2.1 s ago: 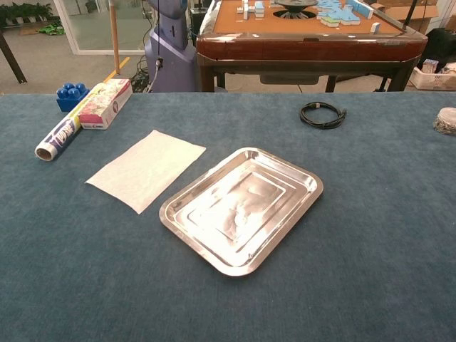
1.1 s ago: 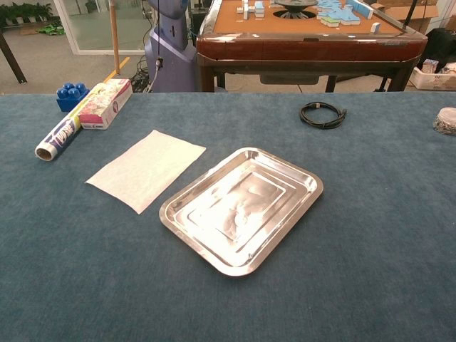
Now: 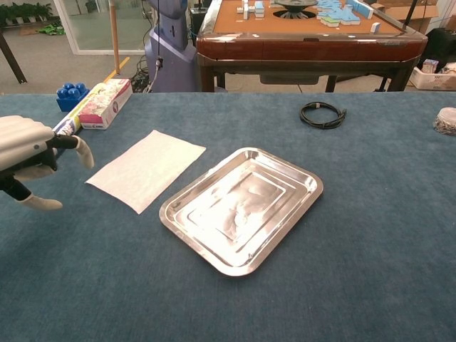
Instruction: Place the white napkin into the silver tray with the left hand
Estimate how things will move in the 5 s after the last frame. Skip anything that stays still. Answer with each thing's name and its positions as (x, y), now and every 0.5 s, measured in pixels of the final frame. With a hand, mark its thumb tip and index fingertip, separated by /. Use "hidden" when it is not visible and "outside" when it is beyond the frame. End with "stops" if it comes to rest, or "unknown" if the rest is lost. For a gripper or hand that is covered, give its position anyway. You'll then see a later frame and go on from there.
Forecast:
left robot hand: (61, 206)/(90, 167) (95, 206)/(115, 176) (98, 208)/(119, 179) (103, 207)/(122, 183) (107, 204)/(123, 184) (109, 203)/(124, 184) (109, 204)/(123, 186) (111, 204)/(125, 186) (115, 203)/(127, 187) (120, 202)/(129, 189) (123, 202)/(131, 192)

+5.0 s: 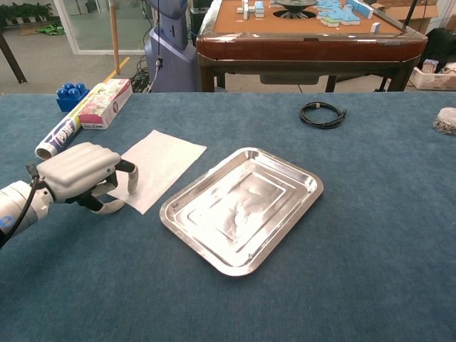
white napkin: (147, 169) (148, 168) (145, 165) (146, 159) (155, 156) (170, 161) (188, 173) (207, 188) (216, 199) (223, 204) (227, 206)
left robot hand: (123, 202)/(131, 192) (125, 197)/(131, 193) (122, 189)/(126, 187) (121, 177)/(124, 175) (130, 167)/(134, 165) (144, 167)/(147, 166) (156, 175)/(160, 174) (165, 193)/(169, 194) (173, 211)/(178, 212) (179, 220)/(184, 221) (185, 222)/(190, 223)

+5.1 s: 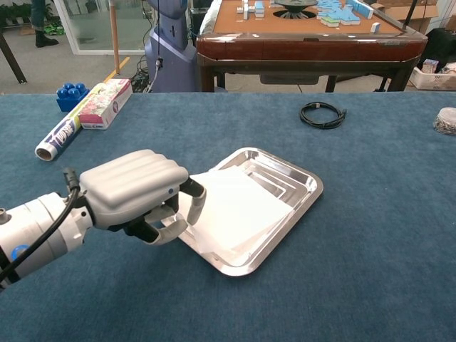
white napkin: (228, 206) (234, 206) (237, 204) (239, 204) stops
left robot hand: (186, 223)/(191, 224) (192, 226)/(202, 223) (190, 231)/(208, 214) (198, 232)/(216, 213) (207, 237)/(225, 219) (208, 238)/(232, 210) (204, 239)/(236, 196) (199, 223)/(228, 191) (194, 199)/(210, 196) (180, 199)/(191, 204) (179, 207)/(191, 212)

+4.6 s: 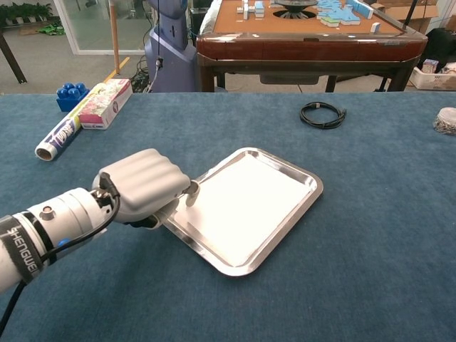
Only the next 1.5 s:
left robot hand: (177, 200)/(189, 206) (179, 209)/(191, 213) (181, 193)/(196, 197) (103, 161)/(132, 137)

